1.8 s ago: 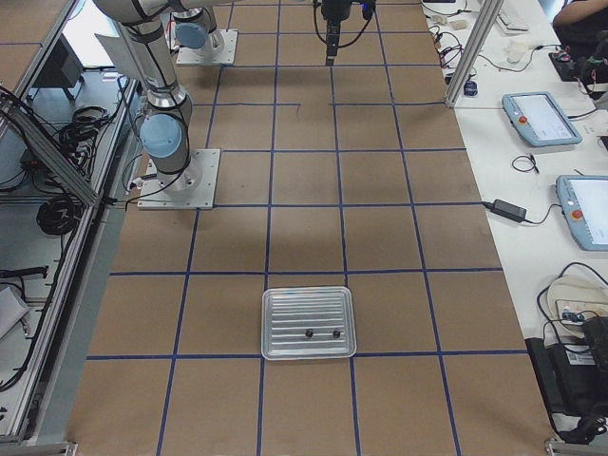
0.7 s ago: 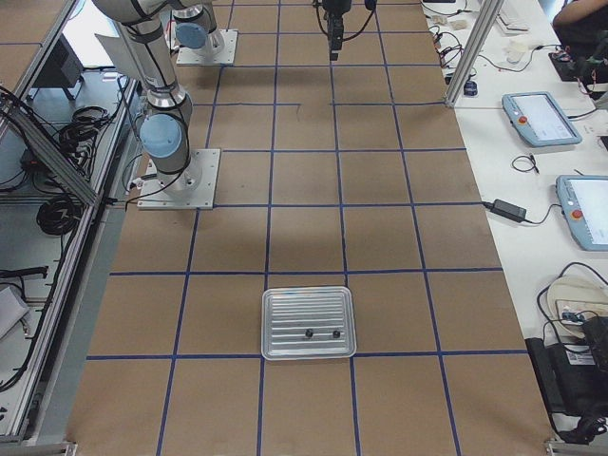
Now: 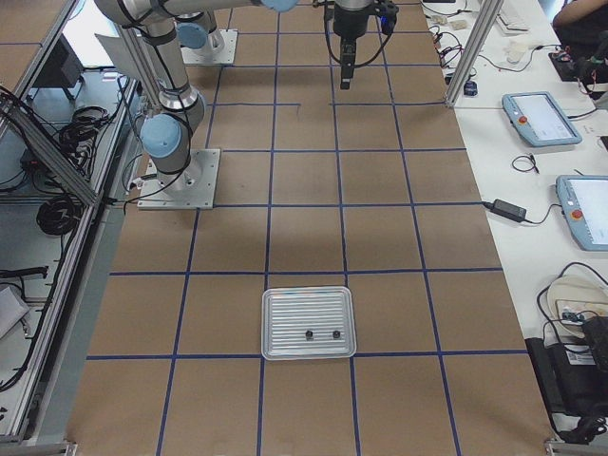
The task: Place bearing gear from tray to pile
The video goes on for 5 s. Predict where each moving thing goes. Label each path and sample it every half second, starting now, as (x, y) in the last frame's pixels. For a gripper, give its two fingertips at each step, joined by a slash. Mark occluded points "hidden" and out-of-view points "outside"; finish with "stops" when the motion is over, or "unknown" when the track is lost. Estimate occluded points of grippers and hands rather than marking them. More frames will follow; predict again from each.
small black bearing gear: (309, 333) (309, 333) (309, 333) hidden hidden hidden hidden hidden hidden hidden (314, 112)
robot's right gripper: (345, 69)/(345, 90) (336, 171)/(346, 201) (314, 281)/(326, 315) (303, 306)/(316, 337) (304, 322)/(316, 349) (306, 323)/(316, 349) (306, 322)/(314, 346) (308, 329)/(311, 341) (310, 328)/(313, 336) (321, 255)/(324, 263) (316, 122)/(316, 127)

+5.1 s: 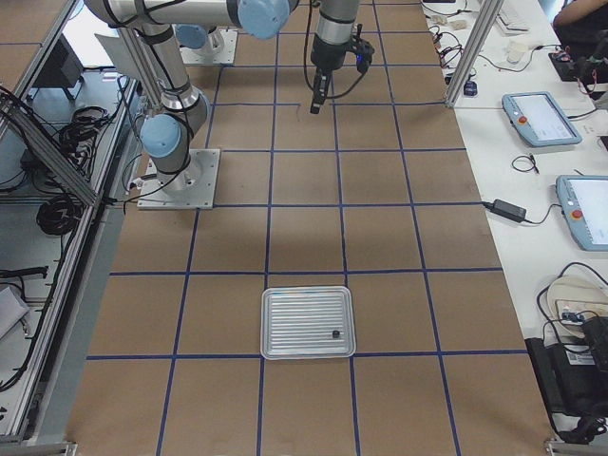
small black bearing gear: (314, 112) (320, 58) (312, 59) (315, 92) (317, 115) (312, 118) (308, 121) (307, 123) (307, 123) (307, 123) (313, 113)
robot's left gripper: outside outside outside outside outside outside/(322, 8) (319, 52)/(329, 63) (316, 95)/(329, 104) (310, 110)/(323, 120) (307, 117)/(316, 124) (311, 121)/(313, 122)
robot's right gripper: (315, 103)/(314, 109) (322, 51)/(320, 56) (315, 55)/(313, 59) (314, 56)/(309, 66) (316, 50)/(311, 67) (318, 57)/(318, 75) (317, 92)/(328, 108) (306, 174)/(321, 197) (327, 279)/(343, 305) (329, 311)/(336, 339) (322, 312)/(326, 340)

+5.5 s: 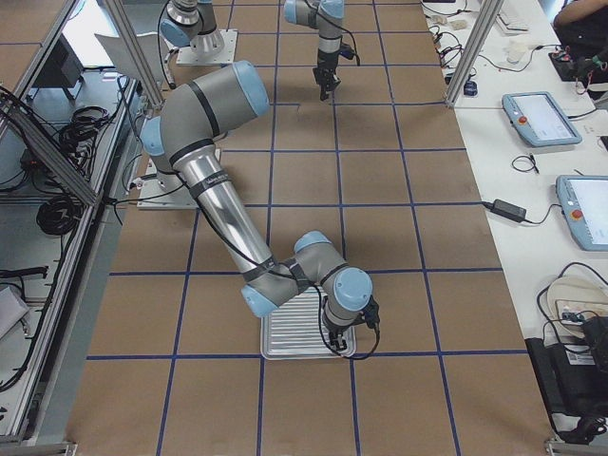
small black bearing gear: (323, 99) (318, 70) (314, 42) (309, 13) (311, 16) (311, 20) (311, 20) (311, 20) (311, 20) (311, 20) hidden
small black bearing gear: hidden hidden hidden hidden (361, 204) (359, 131) (349, 111) (342, 99) stops
robot's left gripper: (324, 96)/(326, 97) (333, 47)/(334, 49) (324, 18)/(324, 20) (311, 9)/(312, 11) (312, 11)/(312, 14) (318, 0)/(320, 10) outside/(320, 6) (324, 7)/(328, 16) (329, 33)/(337, 41) (336, 66)/(344, 78) (337, 87)/(344, 100)
robot's right gripper: (326, 321)/(331, 344) (328, 325)/(332, 339) (331, 330)/(335, 342) (332, 324)/(334, 332) (354, 223)/(357, 230) (357, 104)/(357, 109) (346, 85)/(345, 89) (345, 84)/(342, 94) (346, 57)/(346, 77) (348, 55)/(350, 73) (356, 50)/(360, 68)

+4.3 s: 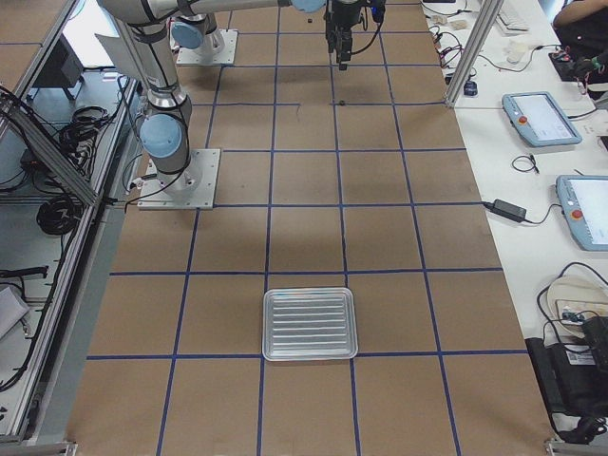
robot's left gripper: (332, 51)/(340, 61) (339, 79)/(346, 92) (338, 93)/(342, 103) (339, 95)/(344, 105) (340, 98)/(342, 103) (343, 85)/(344, 89) (343, 36)/(343, 39) (323, 15)/(323, 17) (310, 13)/(310, 15) stops
robot's right gripper: (341, 51)/(343, 69) (360, 53)/(364, 71) (344, 51)/(347, 70) (332, 60)/(334, 78) stops

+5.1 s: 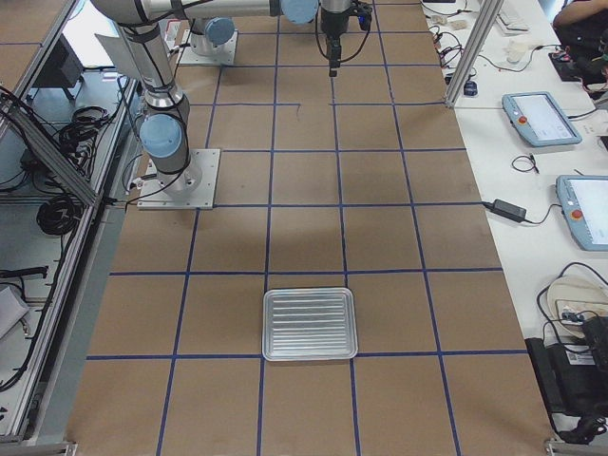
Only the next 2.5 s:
robot's left gripper: (311, 16)/(311, 19) (312, 12)/(312, 18) outside/(324, 2) outside outside outside

